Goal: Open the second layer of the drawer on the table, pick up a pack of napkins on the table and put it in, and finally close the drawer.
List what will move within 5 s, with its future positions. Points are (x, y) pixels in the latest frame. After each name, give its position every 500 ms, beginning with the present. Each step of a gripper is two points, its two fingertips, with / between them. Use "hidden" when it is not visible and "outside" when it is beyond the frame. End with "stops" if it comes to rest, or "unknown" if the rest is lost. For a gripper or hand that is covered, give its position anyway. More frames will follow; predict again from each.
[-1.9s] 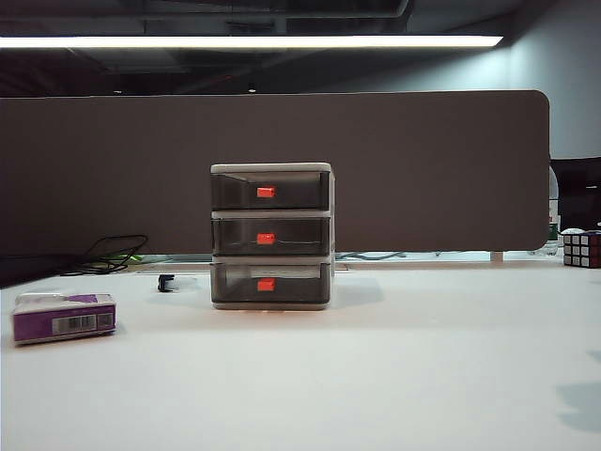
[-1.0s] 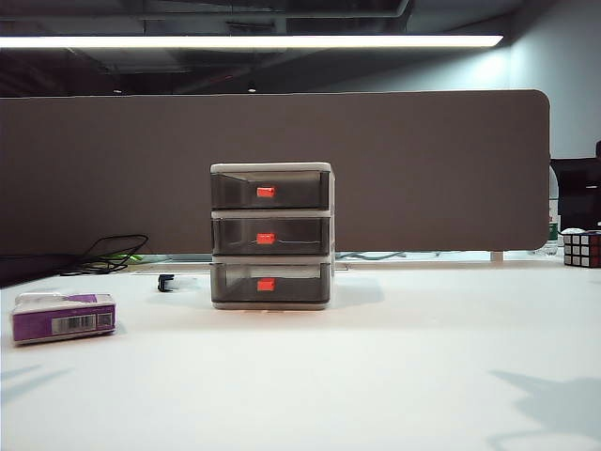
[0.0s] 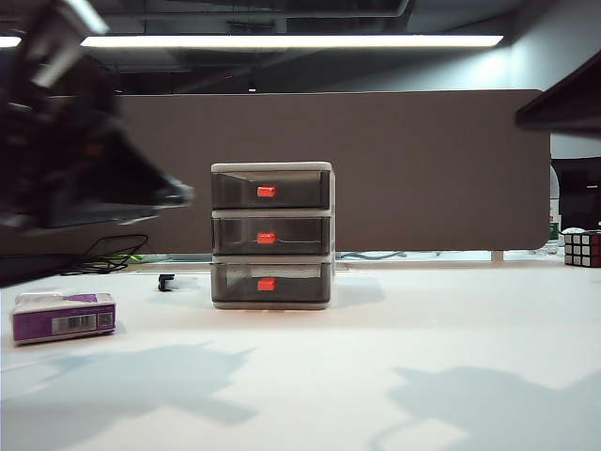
robot's left gripper: (155, 203)/(181, 193) (234, 202)/(262, 193) (241, 237)/(272, 233) (252, 238)/(284, 236) (249, 238)/(281, 236) (252, 239)/(284, 237) (256, 239)/(287, 237) (258, 240)/(290, 238) (266, 239)/(279, 238) (271, 236)/(275, 236) (268, 236)/(272, 236)
robot's right gripper: (523, 112)/(523, 112) (425, 144)/(425, 144) (356, 163)/(356, 163) (348, 165)/(348, 165) (340, 181)/(340, 181) (313, 159)/(313, 159) (310, 159)/(310, 159) (310, 159)/(310, 159) (310, 164)/(310, 164) (308, 171)/(308, 171) (297, 180)/(297, 180)

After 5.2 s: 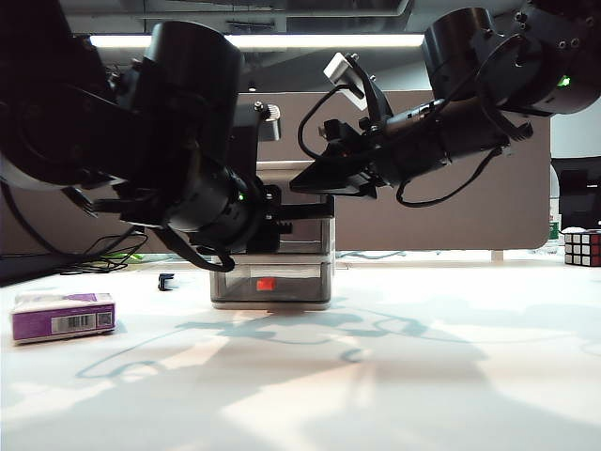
translucent drawer with red handle: (269, 236) (272, 238) (260, 242) (252, 245) (259, 243) stops
robot's left gripper: (265, 236)/(268, 236) (267, 247)/(271, 247) (249, 257)/(253, 257) (236, 277)/(264, 274) (200, 272)/(240, 270) (55, 193)/(92, 194) outside/(23, 222) (31, 215)/(65, 218) (47, 279)/(82, 275) (39, 311)/(67, 320) (66, 325)/(80, 335)
robot's right gripper: (295, 187)/(295, 187) (297, 188)/(297, 188) (297, 189)/(297, 189) (296, 189)/(296, 189) (297, 190)/(297, 190) (296, 190)/(296, 190) (295, 191)/(295, 191) (294, 193)/(294, 193) (293, 201)/(293, 201) stops

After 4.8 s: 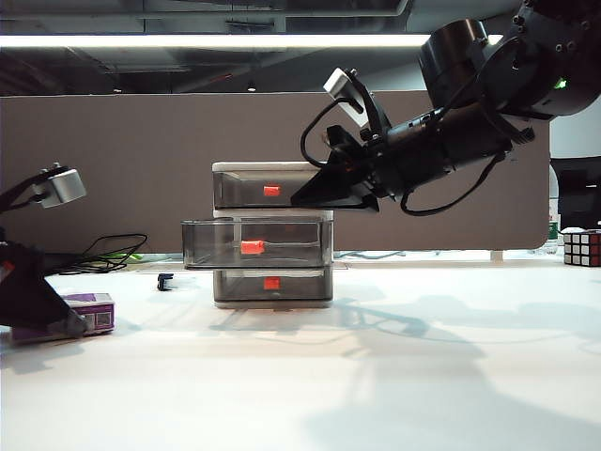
purple napkin pack: (64, 319) (68, 315) (124, 191) (215, 181) (276, 227) (277, 244) (276, 244) (280, 241) (283, 239) stops
translucent drawer with red handle: (257, 243) (257, 243) (257, 243) (257, 243) (258, 243) (260, 243) (260, 243) (265, 240) (271, 236) stops
robot's left gripper: (57, 323)/(77, 336) (68, 322)/(80, 330) (123, 198)/(134, 204) (223, 168)/(233, 172) (266, 202)/(280, 211) (235, 175)/(248, 176) (228, 247)/(231, 245) (247, 238)/(248, 238) (250, 230)/(251, 231) (170, 125)/(172, 125) (33, 133)/(35, 133)
robot's right gripper: (293, 202)/(293, 202) (293, 202)/(293, 202) (293, 202)/(293, 202) (293, 193)/(293, 193) (297, 166)/(297, 166) (293, 109)/(293, 109) (281, 147)/(281, 147) (283, 157)/(283, 157) (285, 161)/(285, 161) (333, 99)/(333, 99) (430, 151)/(430, 151)

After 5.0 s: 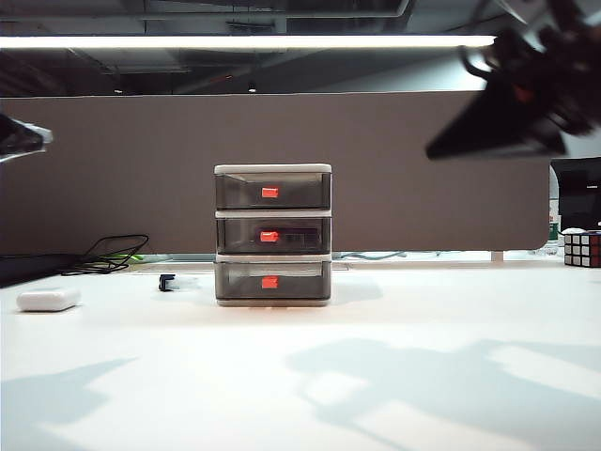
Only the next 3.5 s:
robot's left gripper: (32, 133)/(34, 133) outside outside outside outside outside outside outside
robot's right gripper: (431, 152)/(431, 152) (514, 204)/(514, 204) (542, 193)/(542, 193) outside outside outside stops

